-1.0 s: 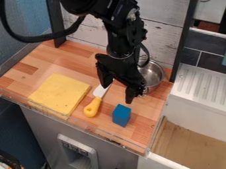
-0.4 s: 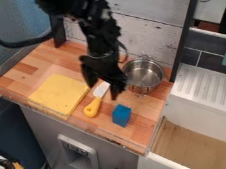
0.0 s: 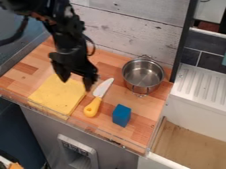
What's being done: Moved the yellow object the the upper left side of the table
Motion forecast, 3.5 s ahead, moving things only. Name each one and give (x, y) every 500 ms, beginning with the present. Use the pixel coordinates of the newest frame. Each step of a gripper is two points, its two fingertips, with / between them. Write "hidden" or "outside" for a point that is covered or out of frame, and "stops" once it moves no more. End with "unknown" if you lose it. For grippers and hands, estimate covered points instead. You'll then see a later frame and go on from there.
yellow cloth: (59, 96) (59, 96) (61, 92) (67, 81) (70, 72) (72, 65) (73, 59) (74, 53)
black robot gripper: (64, 82)/(88, 91) (49, 89)/(72, 97) (43, 89)/(65, 96) (50, 81)/(71, 85) (55, 73)/(75, 76) (57, 66)/(77, 69) (59, 59)/(79, 61) (61, 54)/(81, 55)

